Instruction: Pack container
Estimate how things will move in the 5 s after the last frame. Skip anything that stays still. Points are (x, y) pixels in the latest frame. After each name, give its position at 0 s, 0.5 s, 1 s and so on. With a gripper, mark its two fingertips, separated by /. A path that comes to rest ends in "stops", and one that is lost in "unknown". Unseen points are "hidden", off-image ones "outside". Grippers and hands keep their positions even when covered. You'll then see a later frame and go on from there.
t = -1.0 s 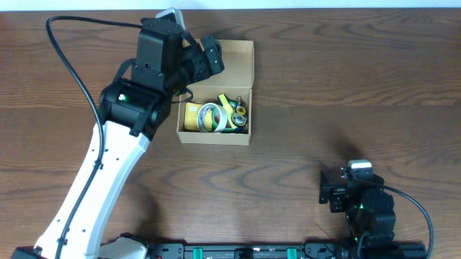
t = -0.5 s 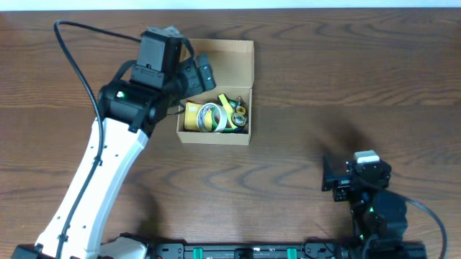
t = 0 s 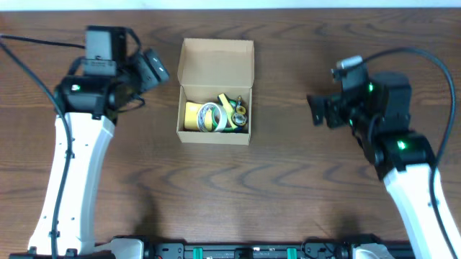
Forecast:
cardboard box with hinged lid: (215, 93) (215, 93) (215, 93) (215, 93) (216, 91) (216, 89) (214, 94) (212, 101) (209, 109) (208, 113) (209, 113)
robot's left gripper: (125, 83)/(157, 63) (126, 71)/(152, 53) (148, 74)/(148, 73) (173, 75)/(173, 75) (184, 67)/(184, 67) (186, 59)/(186, 58) (179, 51)/(179, 51) (177, 29)/(177, 29) (176, 24)/(176, 24) (170, 52)/(170, 52) (154, 67)/(155, 67)
robot's right gripper: (306, 93)/(343, 81) (295, 77)/(317, 74) (291, 73)/(291, 73) (263, 72)/(263, 72) (249, 69)/(249, 69) (245, 60)/(245, 60) (241, 60)/(241, 60) (232, 67)/(232, 67) (226, 79)/(226, 79) (221, 94)/(221, 94) (213, 117)/(213, 117)

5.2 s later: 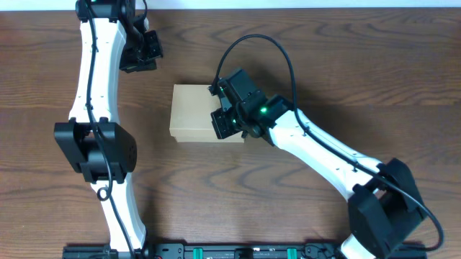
cardboard box with hinged lid: (209, 113) (211, 112) (215, 109) (218, 105) stops
robot's left gripper: (154, 67)/(155, 67) (115, 66)/(151, 54) (73, 89)/(115, 78) (107, 166)/(148, 163) (105, 167)/(147, 165) (122, 161)/(161, 170) (132, 170)/(166, 183) (119, 181)/(155, 180) stops
robot's right gripper: (216, 122)/(216, 122) (202, 126)/(227, 114) (254, 129)/(287, 108) (289, 164)/(325, 147) (290, 165)/(326, 150) (290, 165)/(326, 150) (290, 166)/(325, 150) (290, 166)/(325, 150) (292, 166)/(328, 151) (324, 169)/(363, 165) (320, 174)/(357, 173)

